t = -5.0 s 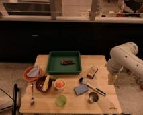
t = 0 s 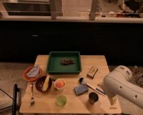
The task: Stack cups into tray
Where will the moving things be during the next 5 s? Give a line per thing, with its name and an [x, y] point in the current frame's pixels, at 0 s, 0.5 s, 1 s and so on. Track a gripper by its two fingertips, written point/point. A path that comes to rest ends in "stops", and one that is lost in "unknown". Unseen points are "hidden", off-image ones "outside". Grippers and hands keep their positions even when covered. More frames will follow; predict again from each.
robot's right gripper: [112, 102]/[99, 85] [110, 106]/[98, 89] [110, 109]/[97, 92] [109, 111]/[97, 94] [109, 112]/[97, 95] [112, 109]/[99, 91] [107, 109]/[93, 93] [105, 109]/[91, 94] [105, 110]/[91, 97] [101, 108]/[94, 100] [97, 103]/[96, 103]

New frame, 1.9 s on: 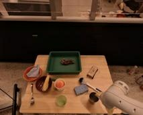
metal cup: [94, 98] [94, 97] [94, 97] [94, 97] [94, 97] [94, 98] [94, 100] [93, 98] [92, 95] [91, 91] [90, 88]
robot's right gripper: [109, 112]/[97, 95] [112, 109]/[99, 91] [108, 109]/[95, 92] [106, 109]/[92, 94] [105, 110]/[92, 96] [102, 109]/[93, 100] [98, 104]/[96, 102] [97, 103]/[96, 102] [95, 102]/[94, 101] [94, 97]/[93, 96] [93, 93]/[92, 92]

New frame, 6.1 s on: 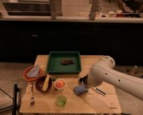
metal cup: [87, 81] [82, 83] [72, 88] [64, 93] [60, 96] [60, 96] [60, 97] [60, 98] [61, 99] [61, 100] [61, 101]
robot's right gripper: [91, 85]/[90, 84] [88, 86]/[87, 85] [76, 91]/[75, 90] [70, 94]/[69, 94] [66, 97]/[65, 97] [65, 97]/[64, 97] [66, 97]/[63, 97] [70, 98]/[57, 97] [73, 98]/[55, 96] [74, 98]/[56, 96] [74, 99]/[56, 98]

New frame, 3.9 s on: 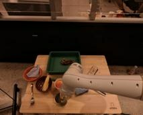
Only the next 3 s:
robot's right gripper: [73, 98]/[55, 96] [74, 98]/[56, 96] [74, 99]/[56, 98] [75, 101]/[57, 100] [76, 101]/[59, 100] [73, 101]/[62, 100] [72, 102]/[62, 101]

